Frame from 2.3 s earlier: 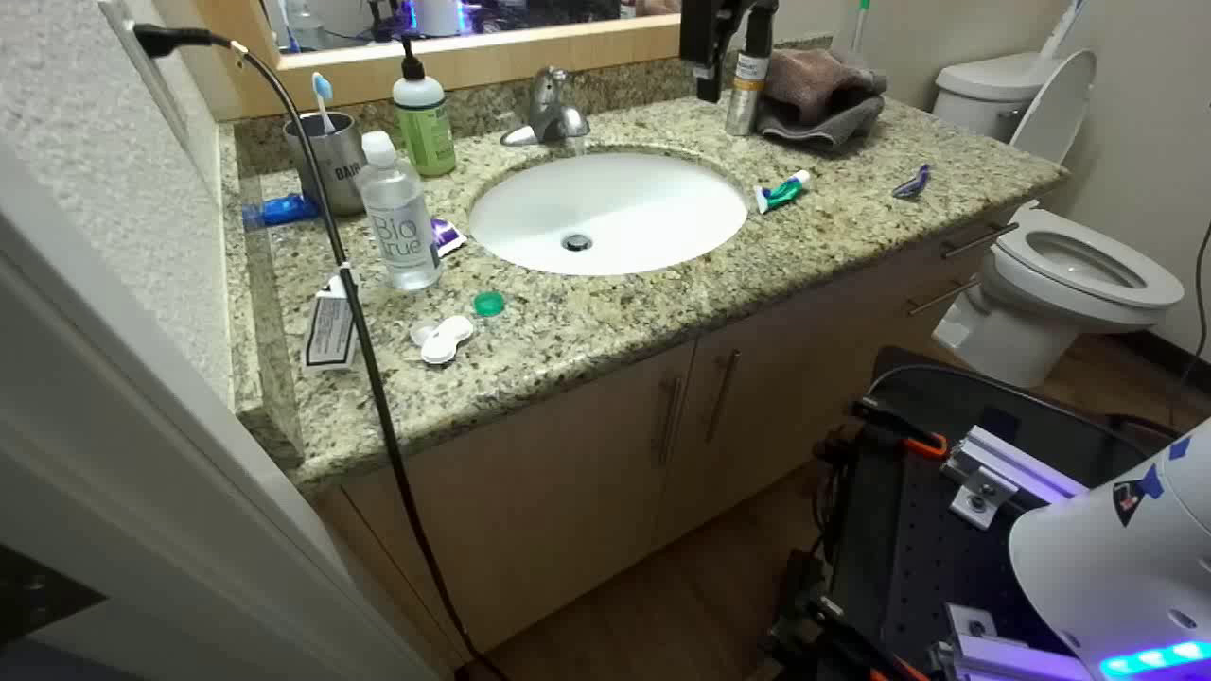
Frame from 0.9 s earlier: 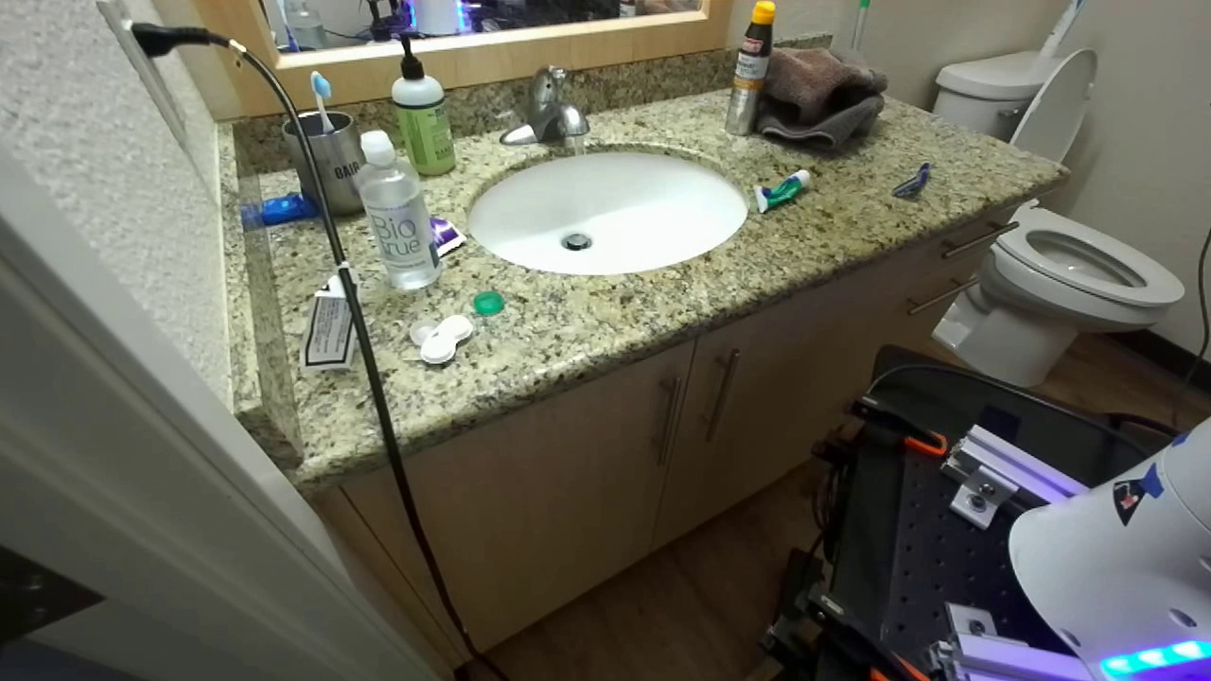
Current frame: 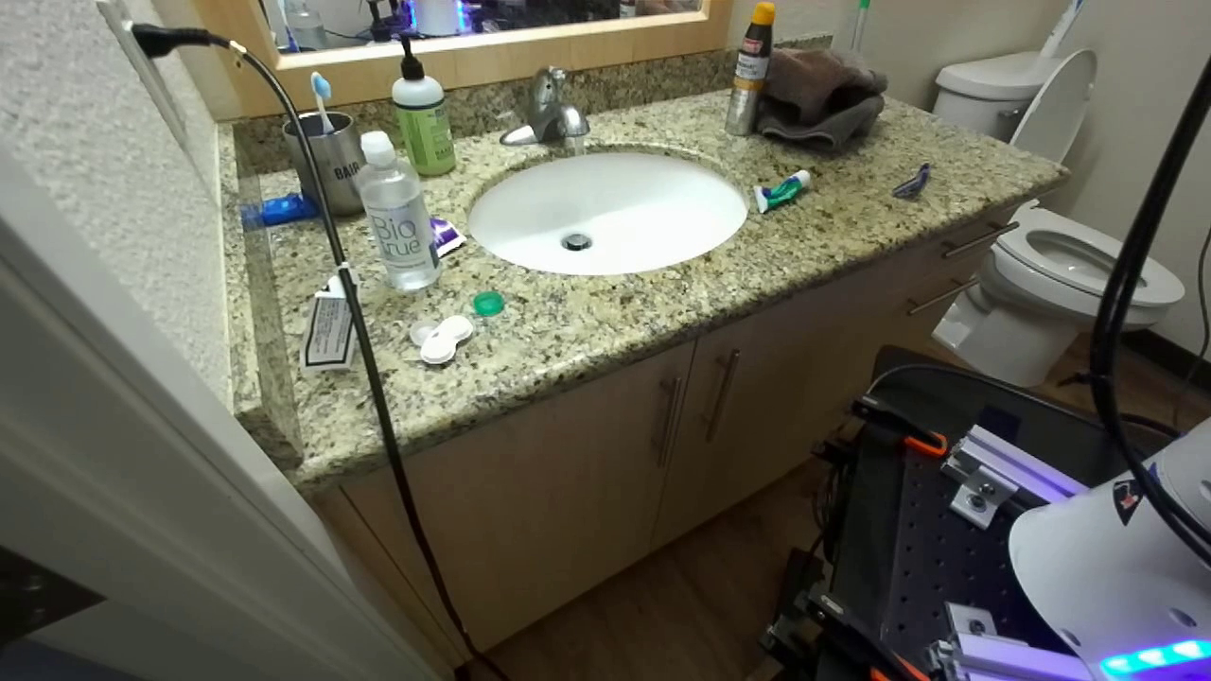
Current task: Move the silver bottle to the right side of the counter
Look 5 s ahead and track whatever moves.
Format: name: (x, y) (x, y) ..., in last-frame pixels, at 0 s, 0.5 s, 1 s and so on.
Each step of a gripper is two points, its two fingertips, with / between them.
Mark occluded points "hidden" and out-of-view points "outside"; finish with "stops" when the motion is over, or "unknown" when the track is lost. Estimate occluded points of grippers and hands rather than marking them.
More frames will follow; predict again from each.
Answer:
silver spray bottle with orange cap: (749, 72) (749, 72) (749, 72) (751, 72) (756, 73) (765, 75) (745, 31) (757, 2) (844, 2) (946, 10) (975, 43)
gripper: outside outside outside (789, 24)/(745, 15) (792, 53)/(756, 44) (792, 61)/(769, 55) (761, 28)/(733, 23) outside outside outside (1012, 23)/(981, 14)

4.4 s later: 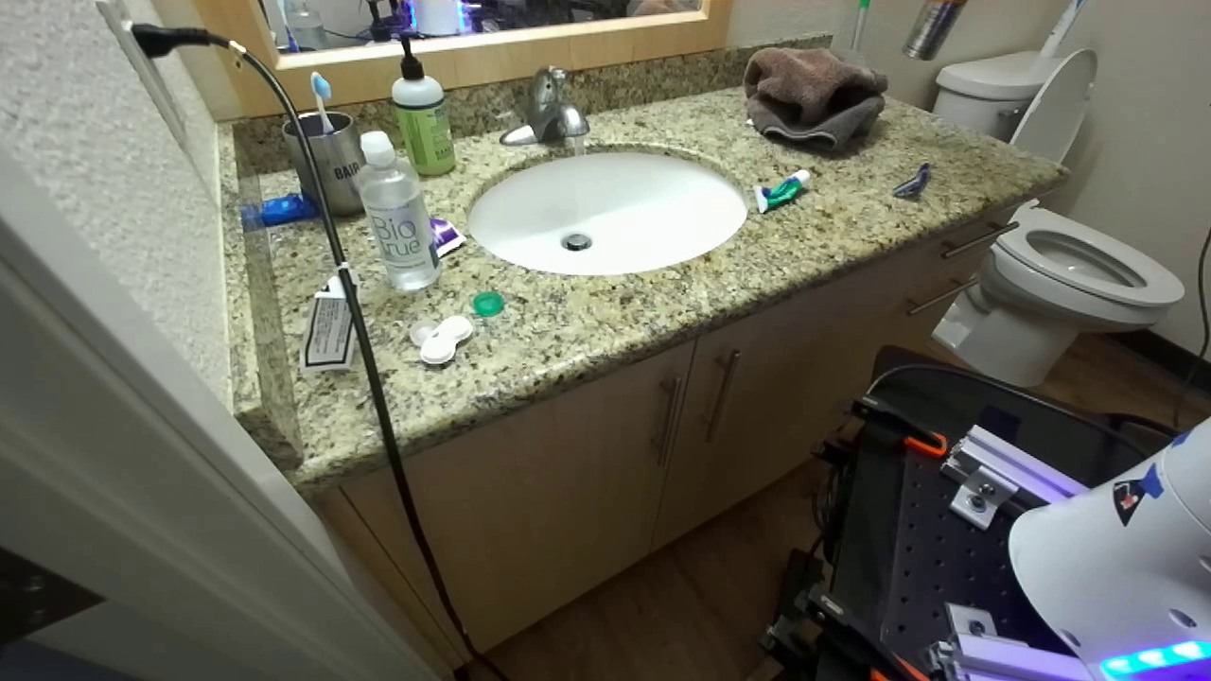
silver spray bottle with orange cap: (940, 4) (969, 37) (997, 69) (998, 69) (963, 74) (935, 79) stops
gripper: outside (1010, 10)/outside (1032, 49)/(1003, 43) (1032, 47)/(1007, 41) (978, 69)/(957, 62) (960, 64)/(940, 57) (967, 60)/(935, 47) outside outside outside outside

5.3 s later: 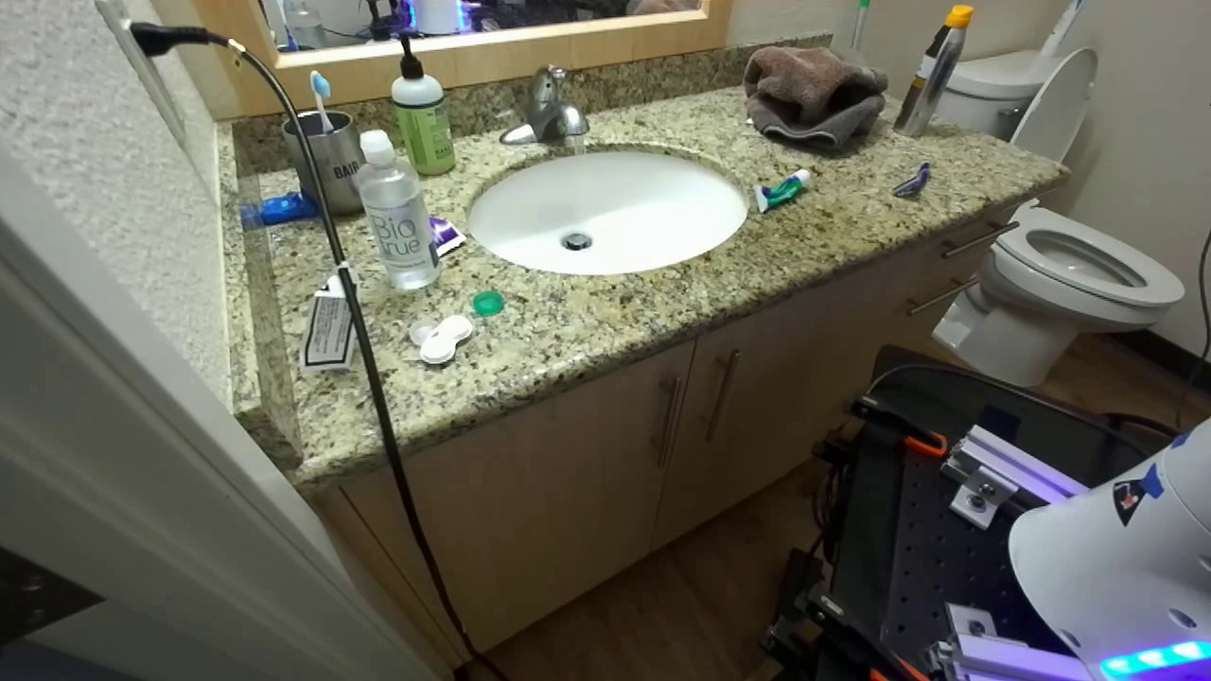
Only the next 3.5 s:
gripper: outside outside outside (647, 3)/(585, 11) (632, 37)/(571, 45) (611, 53)/(553, 54) (610, 71)/(556, 69) (653, 81)/(602, 86)

